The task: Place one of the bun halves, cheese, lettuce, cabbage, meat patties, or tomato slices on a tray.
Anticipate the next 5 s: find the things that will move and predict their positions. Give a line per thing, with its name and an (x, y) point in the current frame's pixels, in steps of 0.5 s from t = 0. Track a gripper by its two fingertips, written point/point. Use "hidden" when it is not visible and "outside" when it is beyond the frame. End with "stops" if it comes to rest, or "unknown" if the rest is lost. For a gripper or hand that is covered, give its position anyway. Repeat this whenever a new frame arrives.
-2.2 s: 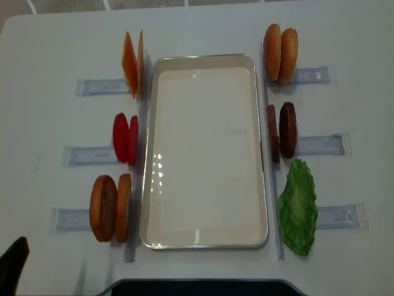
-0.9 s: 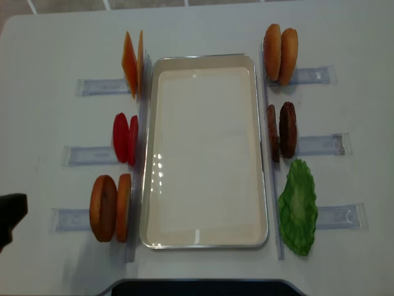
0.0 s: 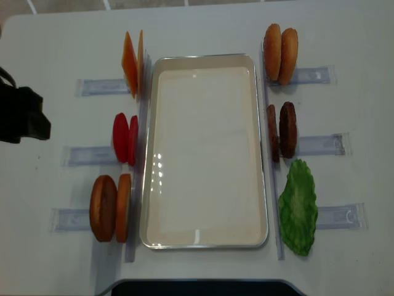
black robot gripper: (19, 142)/(49, 138) (30, 148)/(58, 143) (56, 152)/(85, 148) (84, 167)/(114, 164) (98, 180)/(128, 179) (102, 193)/(131, 193) (107, 206)/(135, 207) (108, 207)/(131, 209) (108, 206)/(124, 209) (108, 203)/(122, 206) (108, 200)/(123, 202)

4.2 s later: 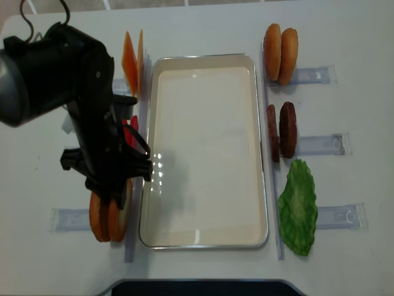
bun half with pale cut face: (121, 208) (122, 204) (124, 200) (128, 196) (155, 172) (176, 163) (200, 168) (211, 172) (214, 174) (212, 177) (208, 182)
black robot gripper: (108, 205)/(122, 208) (108, 202)/(122, 205) (108, 198)/(123, 201) (112, 195)/(127, 197) (139, 176)/(152, 175) (159, 169)/(172, 167) (184, 174)/(197, 171) (195, 177)/(208, 175) (198, 178)/(210, 177) (193, 183)/(210, 180) (183, 187)/(206, 182)

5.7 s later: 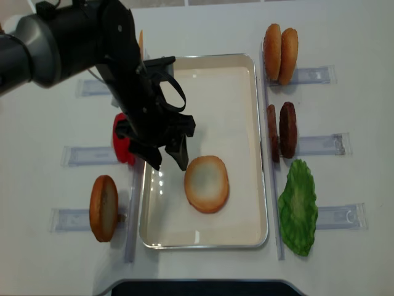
black robot gripper: (158, 170)/(185, 170) (143, 155)/(171, 158) (139, 147)/(168, 150) (130, 139)/(159, 143) (124, 135)/(153, 140) (112, 127)/(141, 129) (74, 107)/(103, 107) (44, 104)/(71, 101) (17, 98)/(45, 97) (2, 167)/(27, 163) (0, 219)/(14, 212)

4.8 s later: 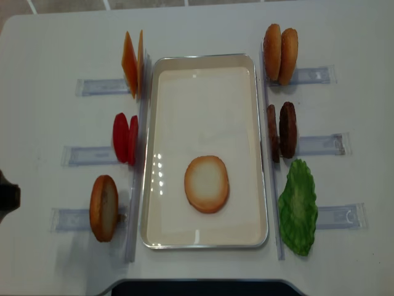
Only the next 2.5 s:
black robot gripper: (0, 207)/(18, 200) (0, 237)/(9, 230) (0, 236)/(22, 236) (0, 236)/(25, 238) (0, 237)/(17, 237) (0, 237)/(13, 237)

